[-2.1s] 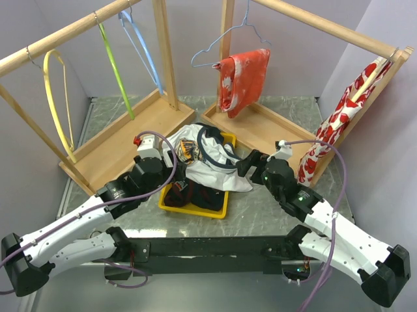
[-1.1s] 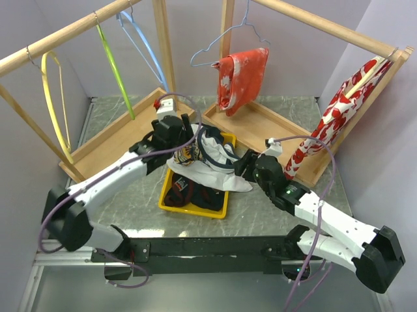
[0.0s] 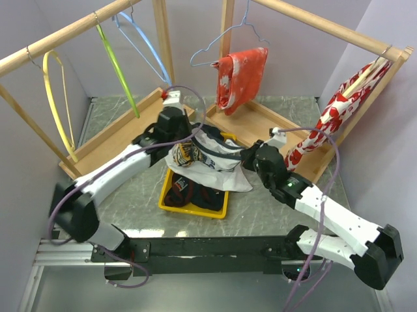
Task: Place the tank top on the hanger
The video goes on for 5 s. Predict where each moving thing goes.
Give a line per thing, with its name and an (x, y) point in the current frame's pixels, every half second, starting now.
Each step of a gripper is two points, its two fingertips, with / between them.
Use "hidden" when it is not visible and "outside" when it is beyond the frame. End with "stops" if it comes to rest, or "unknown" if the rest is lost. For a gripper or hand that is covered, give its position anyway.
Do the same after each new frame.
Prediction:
white printed tank top: (207, 158) (210, 137) (215, 126) (214, 155) (202, 179) (204, 178) (204, 178) (206, 169) (210, 154) (231, 135) (269, 131)
robot's left gripper: (191, 126)/(191, 126) (173, 101)/(173, 101) (180, 67)/(180, 67) (166, 142)/(174, 140) (162, 151)/(174, 148) (169, 154)/(183, 150) (171, 147)/(185, 142) (184, 144)/(184, 144) (182, 101)/(182, 101) (165, 31)/(165, 31) (185, 73)/(191, 74)
robot's right gripper: (242, 151)/(242, 151) (252, 87)/(252, 87) (304, 16)/(304, 16) (206, 115)/(206, 115) (188, 146)/(204, 145) (233, 153)/(248, 156) (237, 162)/(252, 167) (243, 166)/(243, 166) (246, 111)/(246, 111) (315, 26)/(315, 26) (299, 11)/(299, 11)

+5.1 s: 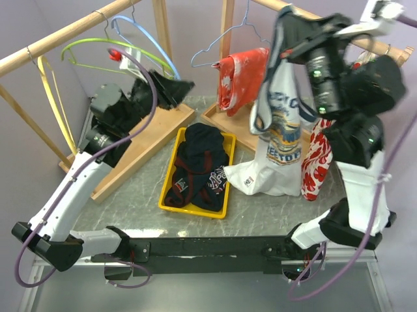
white printed tank top: (274, 130) (235, 147) (225, 170) stops
yellow plastic hanger: (58, 106) (66, 104) (67, 103) (68, 99) (69, 99) (69, 94) (68, 92) (75, 105) (105, 135) (136, 159) (152, 168)
robot's left gripper: (186, 81)/(193, 82) (174, 128)/(186, 130) (161, 115)/(175, 119) (86, 96)/(105, 86) (58, 109)/(82, 91) (72, 96)/(84, 90) (73, 92)/(76, 91) (74, 98)/(77, 97) (97, 132)/(99, 131) (138, 167)/(140, 167) (146, 176)/(148, 176)
robot's right gripper: (285, 12)/(285, 12) (230, 84)/(230, 84) (225, 147)/(236, 148) (224, 145)/(239, 146) (220, 148)/(235, 149) (220, 151)/(235, 152) (220, 152)/(235, 153) (219, 153)/(234, 153) (219, 154)/(234, 155) (223, 156)/(239, 156) (235, 152)/(251, 153)

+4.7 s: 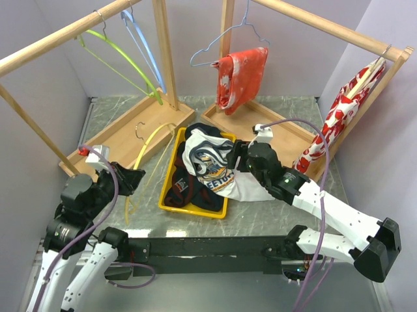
yellow plastic hanger: (147, 166) (156, 170) (168, 174) (173, 168) (181, 162) (184, 158) (204, 151) (214, 144) (218, 146) stops
robot's left gripper: (142, 170)/(144, 170) (147, 177)/(149, 178) (156, 181)/(157, 183) (161, 175)/(162, 176) (166, 169)/(167, 171) (173, 162)/(174, 164) (193, 164)/(194, 165) (201, 152)/(202, 154) (206, 153)/(207, 155) stops
robot's right gripper: (227, 155)/(244, 155) (237, 150)/(251, 151) (237, 151)/(241, 152) (237, 150)/(237, 150) (236, 137)/(236, 137) (231, 137)/(231, 137) (228, 138)/(228, 138) (230, 137)/(230, 137) (231, 140)/(240, 138) (218, 132)/(230, 127) (221, 127)/(222, 126)

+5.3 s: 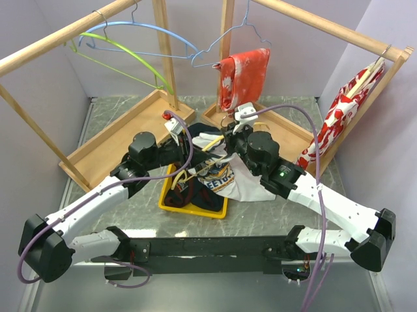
white printed tank top: (230, 169) (229, 170) (228, 169) (228, 169) (228, 169) (227, 168) (225, 169) (226, 167) (227, 163) (235, 143) (244, 125)
yellow plastic hanger: (218, 148) (230, 154) (235, 151) (235, 151) (235, 150) (236, 146) (243, 138) (240, 130) (229, 121) (247, 91) (277, 61)
robot's left gripper: (209, 153)/(211, 155) (191, 141)/(203, 143) (175, 165)/(183, 164) (188, 172)/(197, 171) (196, 175)/(203, 175) (191, 164)/(191, 164) (181, 163)/(181, 163) (185, 143)/(185, 143) (197, 113)/(197, 113) (188, 78)/(204, 87) (96, 72)/(108, 105)
robot's right gripper: (223, 127)/(223, 127) (235, 134)/(235, 134) (239, 133)/(239, 133) (239, 133)/(239, 133) (240, 133)/(240, 133) (243, 127)/(243, 127) (249, 119)/(249, 119) (248, 113)/(248, 113) (229, 107)/(229, 107) (241, 66)/(241, 66) (289, 22)/(289, 22)

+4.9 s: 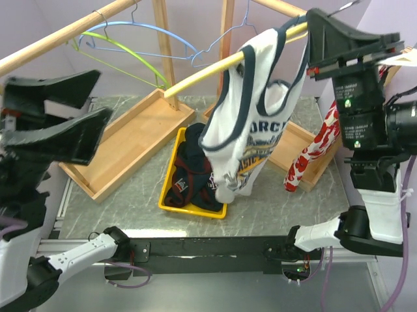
white printed tank top: (250, 114) (216, 185) (212, 189) (212, 189) (212, 189) (211, 189) (209, 188) (197, 185) (171, 176) (146, 156) (139, 152)
yellow plastic hanger: (290, 47) (205, 138) (202, 146) (199, 149) (193, 151) (189, 152) (179, 157) (152, 164) (109, 159) (79, 128) (73, 119)
robot's left gripper: (101, 68)/(112, 102) (132, 115)/(146, 131) (164, 142)/(177, 152) (170, 147)/(182, 159) (171, 150)/(182, 161) (173, 156)/(180, 162) (171, 166)/(173, 167) (145, 174)/(147, 174) (102, 169)/(104, 168) (81, 135)/(85, 133) (76, 113)/(80, 111)
robot's right gripper: (301, 9)/(301, 9) (207, 120)/(207, 120) (206, 123)/(206, 123) (202, 127)/(202, 127) (199, 128)/(199, 128) (196, 129)/(196, 129) (189, 135)/(198, 130) (195, 142)/(210, 135) (198, 144)/(213, 137) (198, 144)/(214, 137) (199, 140)/(215, 133)

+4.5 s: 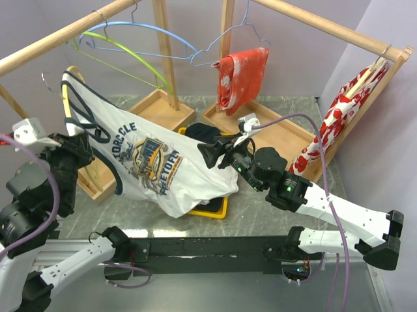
white printed tank top: (145, 155) (139, 152) (132, 149) (126, 146) (125, 145) (124, 144) (124, 144) (124, 144) (124, 144) (123, 143) (120, 139)
yellow plastic hanger: (79, 127) (72, 119) (65, 111) (61, 107) stops
robot's left gripper: (81, 133)/(84, 131) (76, 112)/(79, 111) (71, 104)/(75, 102) (67, 102)/(70, 100) (62, 112)/(80, 101) (39, 114)/(70, 96) (53, 87)/(86, 80) (147, 139)/(170, 140) (159, 172)/(181, 173) (165, 173)/(175, 173) (154, 158)/(154, 158)
robot's right gripper: (198, 144)/(214, 137) (199, 140)/(215, 133) (196, 138)/(212, 130) (197, 139)/(213, 131) (197, 140)/(213, 133) (197, 146)/(213, 139) (205, 154)/(221, 146) (219, 161)/(235, 156) (219, 165)/(235, 161) stops

